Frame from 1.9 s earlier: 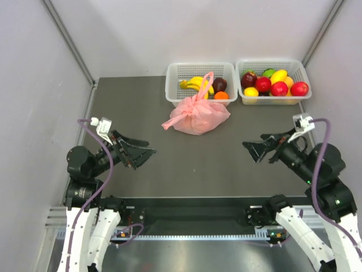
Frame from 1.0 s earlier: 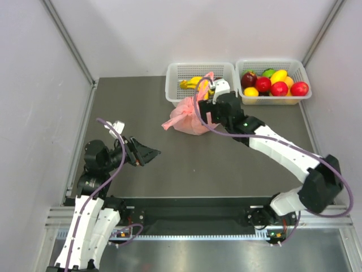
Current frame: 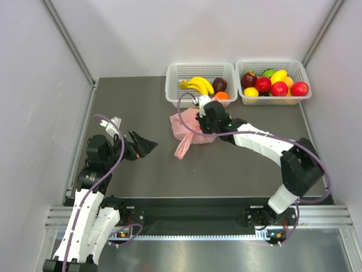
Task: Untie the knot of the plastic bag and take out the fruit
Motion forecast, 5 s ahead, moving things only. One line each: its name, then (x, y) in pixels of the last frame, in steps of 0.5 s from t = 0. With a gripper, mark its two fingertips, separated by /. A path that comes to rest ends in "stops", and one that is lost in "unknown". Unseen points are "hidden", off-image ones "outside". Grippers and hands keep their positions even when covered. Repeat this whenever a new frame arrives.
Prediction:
pink plastic bag: (195, 127) (184, 151) (178, 164) (177, 165) (180, 162) (188, 155) (189, 156) (194, 150) (197, 148) (196, 149) (196, 154)
peach: hidden hidden hidden hidden hidden (206, 160) (204, 162) (204, 162) (205, 161) (197, 163) (195, 166)
robot's left gripper: (145, 146)/(157, 143) (159, 145)/(172, 142) (164, 145)/(179, 147) (177, 149)/(177, 149) (171, 146)/(171, 146) (159, 143)/(159, 143) (163, 145)/(163, 145) (163, 144)/(163, 144) (159, 143)/(159, 143) (168, 128)/(168, 128) (176, 131)/(176, 131)
robot's right gripper: (201, 127)/(201, 127) (195, 142)/(195, 142) (186, 155)/(187, 155) (183, 160)/(192, 147) (197, 149)/(198, 149) (226, 142)/(236, 143) (207, 142)/(226, 137) (227, 127)/(248, 132) (248, 131)/(267, 142) (229, 145)/(247, 144) (223, 144)/(239, 139)

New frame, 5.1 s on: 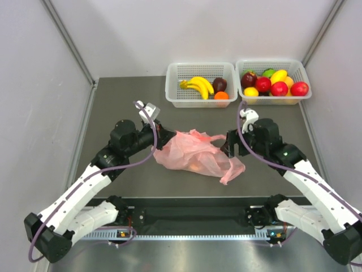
pink plastic bag: (196, 155) (193, 158) (192, 164) (190, 165) (188, 166) (187, 167) (187, 168) (185, 162) (176, 146) (167, 148) (171, 157)
peach: (195, 166) (192, 168) (194, 166) (192, 166) (192, 167) (190, 166) (188, 165) hidden hidden (168, 142) (174, 153)
robot's left gripper: (175, 132)/(175, 132) (170, 141)/(170, 141) (164, 158)/(176, 165) (161, 131)/(179, 135) (181, 148)/(194, 153) (189, 145)/(200, 152) (191, 148)/(200, 156) (188, 143)/(188, 143) (172, 105)/(172, 105) (171, 130)/(171, 130) (179, 148)/(179, 148)
robot's right gripper: (221, 148)/(237, 143) (220, 159)/(226, 156) (227, 154)/(227, 154) (223, 154)/(223, 154) (222, 155)/(223, 155) (220, 154)/(220, 154) (218, 151)/(218, 151) (212, 149)/(223, 142) (208, 150)/(222, 143) (203, 146)/(219, 140) (211, 151)/(227, 142)

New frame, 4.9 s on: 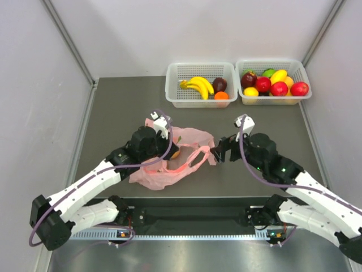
pink plastic bag: (171, 157) (171, 158) (172, 159) (174, 160) stops
robot's left gripper: (178, 148)/(178, 148) (184, 148)/(184, 148) (184, 149)/(184, 149) (184, 147)/(184, 147) (182, 145)/(182, 145) (182, 149)/(182, 149) (180, 140)/(180, 140) (180, 141)/(180, 141) (180, 142)/(180, 142) (171, 149)/(171, 149) (172, 150)/(172, 150)
robot's right gripper: (211, 149)/(227, 141) (203, 163)/(217, 151) (199, 174)/(208, 160) (192, 190)/(198, 177) (195, 187)/(195, 187) (161, 206)/(161, 206) (161, 208)/(168, 188) (187, 168)/(190, 166) (171, 171)/(181, 163) (165, 166)/(181, 155) (165, 160)/(181, 151)

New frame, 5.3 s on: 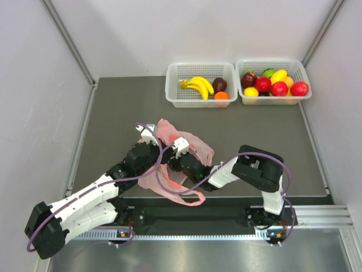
pink plastic bag: (174, 162) (174, 162) (172, 162) (172, 162) (174, 162) (174, 162) (172, 161) (170, 160) (168, 156) (172, 155) (176, 157)
peach: hidden (180, 163) (190, 157) (196, 117) (190, 83) (188, 84) (190, 93) stops
robot's left gripper: (173, 148)/(173, 148) (169, 149)/(169, 149) (169, 144)/(169, 144) (170, 144)/(170, 144) (173, 145)/(173, 145) (172, 145)/(172, 145) (169, 141)/(169, 141) (172, 139)/(172, 139) (170, 130)/(170, 130) (177, 122)/(177, 122) (177, 139)/(177, 139)
robot's right gripper: (169, 156)/(175, 152) (178, 163)/(186, 157) (191, 181)/(194, 170) (206, 104)/(217, 102) (193, 83)/(203, 81) (193, 94)/(210, 89) (196, 146)/(207, 136) (185, 158)/(185, 158) (169, 153)/(169, 153) (163, 155)/(178, 147) (170, 153)/(188, 146)

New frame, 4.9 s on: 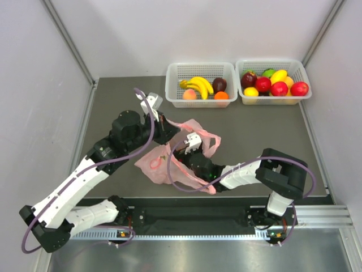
pink plastic bag: (176, 156) (176, 159) (177, 159) (178, 157) (178, 156) (179, 157) (179, 157) (179, 157) (178, 156) (178, 161) (178, 166)
red apple: hidden (181, 163) (188, 160) (200, 169) (217, 122) (211, 83) (209, 81) (214, 90) (212, 93) stops
yellow-orange fruit: hidden (169, 160) (169, 161) hidden hidden hidden hidden hidden hidden hidden (173, 174)
robot's left gripper: (179, 128)/(179, 128) (172, 149)/(172, 149) (167, 153)/(167, 153) (167, 148)/(167, 148) (170, 146)/(170, 146) (173, 148)/(173, 148) (172, 147)/(172, 147) (171, 147)/(171, 147) (173, 142)/(173, 142) (183, 148)/(183, 148) (189, 164)/(189, 164)
robot's right gripper: (168, 154)/(185, 147) (173, 157)/(191, 151) (179, 159)/(193, 153) (188, 176)/(196, 163) (205, 133)/(219, 121) (201, 80)/(217, 78) (201, 77)/(215, 76) (209, 80)/(227, 80) (234, 94)/(251, 92) (213, 159)/(213, 159) (183, 181)/(183, 181)

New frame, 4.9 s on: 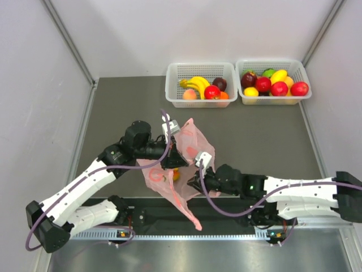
pink plastic bag: (178, 166) (179, 167) (178, 167) (175, 165) (173, 162) (173, 163) (172, 161) (168, 160) (166, 166) (168, 166) (174, 160)
yellow-orange fruit: (174, 175) (172, 174) hidden (163, 169) hidden hidden hidden hidden hidden hidden hidden
robot's left gripper: (188, 164)/(188, 164) (185, 165)/(185, 165) (178, 166)/(178, 166) (172, 163)/(172, 163) (169, 161)/(169, 161) (174, 165)/(174, 165) (172, 161)/(172, 161) (166, 155)/(166, 155) (180, 169)/(180, 169) (185, 153)/(185, 153) (198, 130)/(198, 130)
robot's right gripper: (187, 182)/(188, 181) (167, 177)/(180, 166) (159, 176)/(176, 165) (153, 177)/(167, 168) (156, 171)/(162, 167) (163, 174)/(164, 173) (152, 174)/(167, 163) (143, 162)/(158, 157) (164, 162)/(173, 161) (176, 174)/(189, 168) (176, 174)/(188, 168)

